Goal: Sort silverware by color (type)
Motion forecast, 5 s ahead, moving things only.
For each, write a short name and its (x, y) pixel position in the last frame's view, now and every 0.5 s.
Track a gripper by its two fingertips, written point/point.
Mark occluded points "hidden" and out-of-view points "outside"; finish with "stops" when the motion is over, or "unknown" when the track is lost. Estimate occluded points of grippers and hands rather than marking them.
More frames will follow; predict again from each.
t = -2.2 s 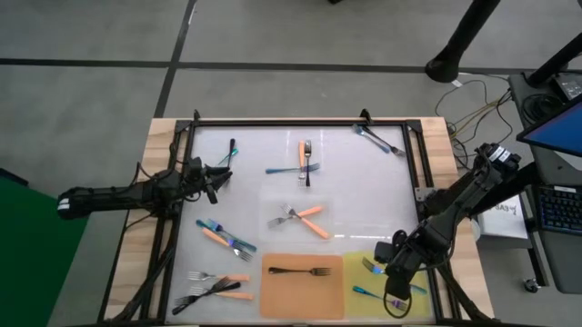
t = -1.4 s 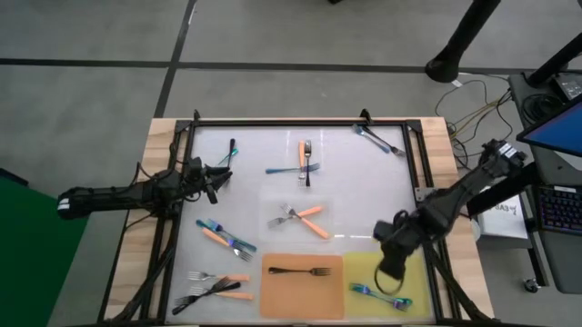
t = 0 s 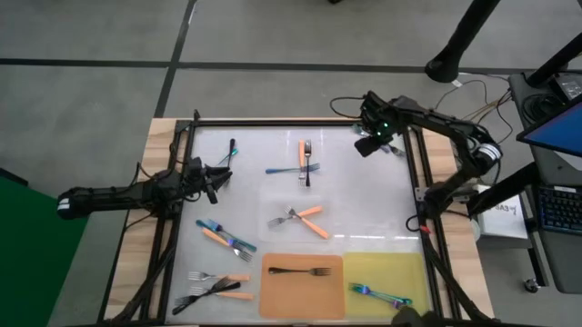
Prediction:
iridescent fork: (370, 139) (370, 139) (370, 139) (370, 139) (370, 139) (370, 139) (370, 140) (370, 140) (370, 153) (370, 166) (376, 209)
robot's right gripper: (370, 147)/(374, 144) (365, 139)/(368, 136) (369, 139)/(374, 135) (370, 138)/(374, 134) (372, 140)/(376, 137) (372, 143)/(376, 139) (371, 138)/(372, 137) (372, 137)/(372, 137) (366, 138)/(366, 138) (364, 152)/(364, 152) (376, 212)/(376, 212)

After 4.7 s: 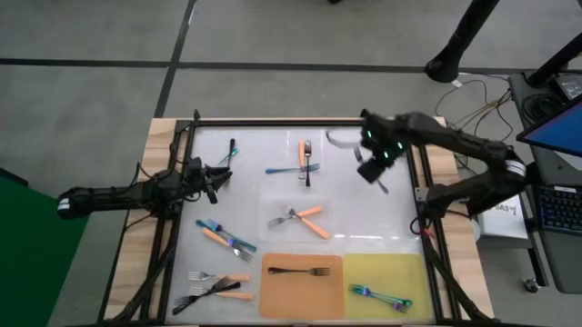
iridescent fork: (370, 171) (380, 234) (389, 279) stops
robot's right gripper: (370, 172)/(370, 172) (382, 239)/(382, 239) (390, 282)/(390, 282) (391, 293)/(390, 288) (376, 260)/(375, 255) (353, 191)/(354, 187) (366, 150)/(370, 146) (374, 140)/(378, 137) (381, 134)/(385, 131) (383, 140)/(386, 137) (383, 144)/(386, 141)

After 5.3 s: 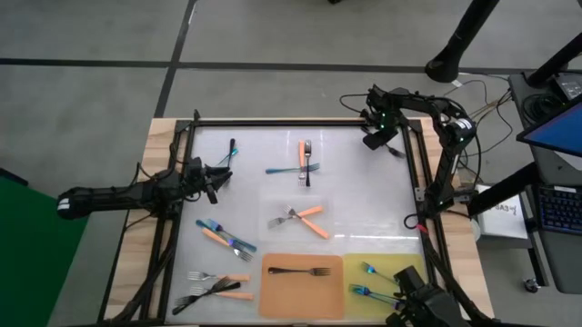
black fork: (383, 143) (382, 142) (379, 137) (372, 140) (356, 154) (341, 175) (322, 216) (315, 252) (307, 276) (303, 292) (303, 292)
robot's right gripper: (383, 144)/(385, 143) (384, 141)/(384, 141) (379, 135)/(380, 135) (370, 140)/(371, 140) (355, 150)/(355, 150) (337, 168)/(337, 168) (322, 224)/(322, 224) (310, 260)/(310, 260) (307, 281)/(307, 281) (314, 286)/(314, 281) (341, 270)/(341, 264)

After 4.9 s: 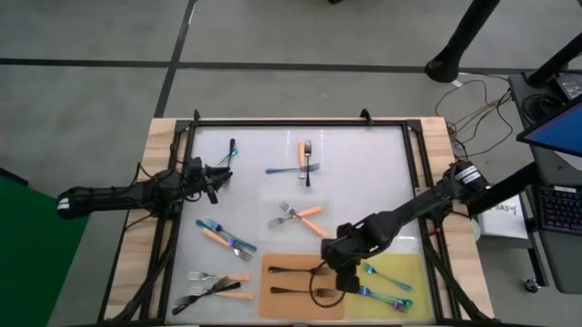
robot's left gripper: (230, 169)/(232, 172) (230, 169)/(232, 172) (230, 169)/(232, 172) (230, 167)/(232, 170) (227, 159)/(228, 162) (224, 153)/(227, 155) (223, 159)/(228, 162) (229, 166)/(233, 169) (234, 166)/(237, 169) (225, 164)/(229, 167) (223, 164)/(228, 166)
robot's right gripper: (337, 272)/(337, 266) (350, 251)/(350, 245) (345, 236)/(345, 231) (338, 212)/(340, 209) (334, 196)/(336, 193) (334, 187)/(337, 185) (337, 174)/(340, 172) (342, 166)/(345, 164) stops

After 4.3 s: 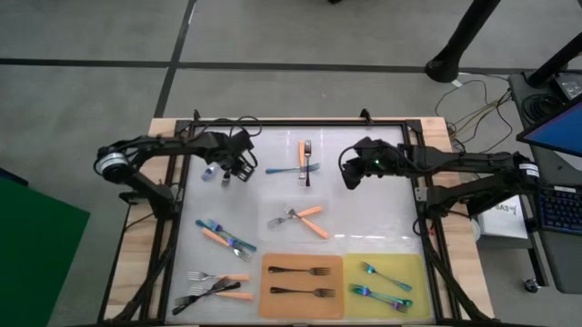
black fork: (229, 163) (229, 163) (230, 163) (231, 163) (234, 160) (248, 154) (274, 171) (294, 223) (308, 259) (298, 257) (287, 248)
robot's left gripper: (233, 165)/(237, 167) (223, 164)/(228, 166) (225, 166)/(229, 169) (225, 170)/(229, 172) (227, 170)/(228, 170) (244, 151)/(244, 151) (273, 171)/(273, 171) (295, 231)/(295, 231) (311, 275)/(311, 275) (284, 260)/(285, 261) (290, 265)/(292, 270)
robot's right gripper: (343, 164)/(346, 161) (343, 162)/(346, 160) (343, 162)/(346, 160) (343, 162)/(346, 160) (343, 162)/(346, 160) (343, 162)/(346, 160) (343, 161)/(346, 160) (342, 167)/(345, 165) (344, 170)/(347, 168) (350, 176)/(353, 174) (350, 176)/(353, 173)

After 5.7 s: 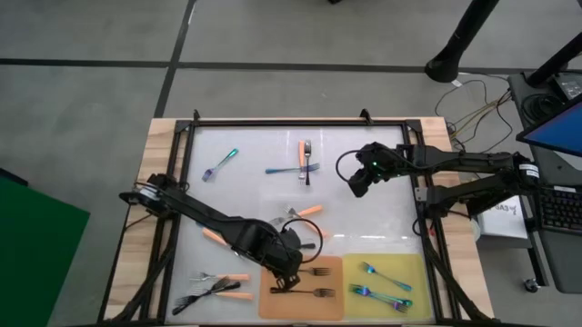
robot's left gripper: (284, 261)/(286, 265) (258, 243)/(260, 247) (247, 245)/(248, 249) (258, 243)/(259, 247) (262, 244)/(262, 248) (265, 248)/(265, 252) (263, 250)/(263, 255) (266, 241)/(266, 253) (271, 245)/(270, 257) (265, 248)/(265, 254) (258, 243)/(258, 249)

